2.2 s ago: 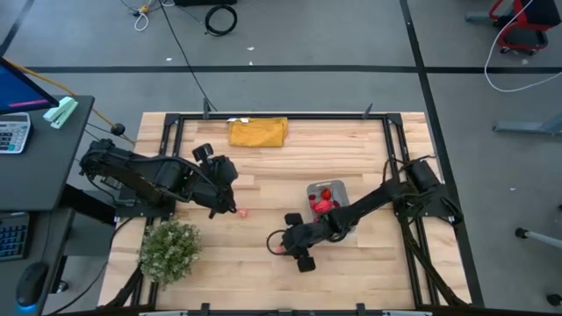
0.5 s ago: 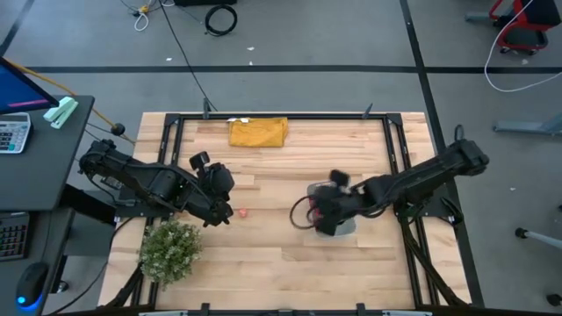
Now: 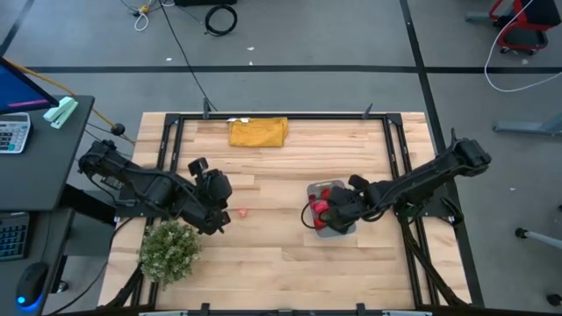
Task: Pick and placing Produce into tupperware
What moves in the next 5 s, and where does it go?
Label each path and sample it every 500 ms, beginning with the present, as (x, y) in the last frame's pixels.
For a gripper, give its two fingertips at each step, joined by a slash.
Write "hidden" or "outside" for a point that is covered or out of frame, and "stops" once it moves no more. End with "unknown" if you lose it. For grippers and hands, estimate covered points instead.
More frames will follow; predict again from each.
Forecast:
small peach-pink toy fruit: (242, 212) (242, 212) (242, 212) (242, 212) (242, 212) (242, 212) (242, 212) (242, 212) (244, 211) (259, 203) (300, 188)
robot's left gripper: (226, 180)/(231, 192) (226, 180)/(232, 191) (235, 192)/(240, 202) (234, 195)/(237, 205) (201, 174)/(208, 181) (229, 198)/(232, 205) (241, 200)/(245, 208) (243, 206)/(247, 214) (241, 208)/(245, 216) (263, 205)/(264, 206) (309, 186)/(310, 188)
robot's right gripper: (336, 205)/(338, 200) (330, 203)/(335, 193) (316, 193)/(321, 185) (316, 193)/(321, 185) (316, 193)/(321, 184) (316, 188)/(321, 180) (315, 188)/(320, 180) (315, 188)/(320, 180) (315, 188)/(320, 180) (322, 180)/(326, 172) (333, 162)/(339, 155)

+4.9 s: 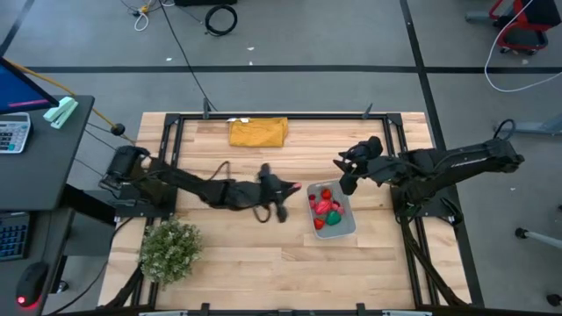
small peach-pink toy fruit: (297, 185) (311, 200) (325, 215) stops
robot's left gripper: (298, 185)/(299, 188) (329, 206)/(329, 208) (325, 196)/(327, 206) (264, 161)/(266, 171) (186, 146)/(190, 153) (229, 187)/(231, 195) (224, 172)/(226, 180) (213, 155)/(216, 163) (208, 155)/(211, 163) (208, 156)/(211, 164) (197, 151)/(200, 158)
robot's right gripper: (334, 161)/(339, 155) (333, 165)/(337, 158) (334, 167)/(338, 160) (345, 169)/(348, 161) (359, 169)/(363, 161) (353, 175)/(357, 168) (362, 169)/(366, 162) (366, 168)/(371, 162) (367, 186)/(368, 178) (366, 218)/(363, 208) (369, 203)/(366, 194)

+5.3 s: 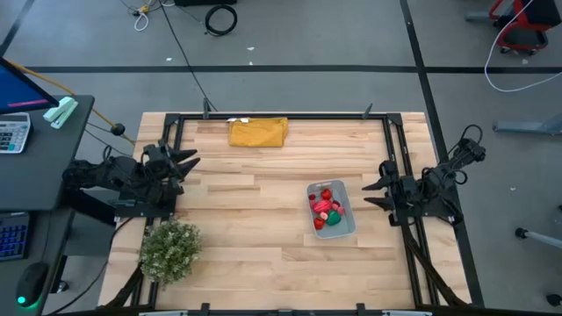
robot's left gripper: (197, 151)/(200, 158) (202, 154)/(204, 161) (209, 161)/(212, 167) (217, 175)/(217, 184) (218, 184)/(218, 192) stops
robot's right gripper: (365, 199)/(363, 190) (362, 200)/(360, 191) (357, 191)/(356, 182) stops

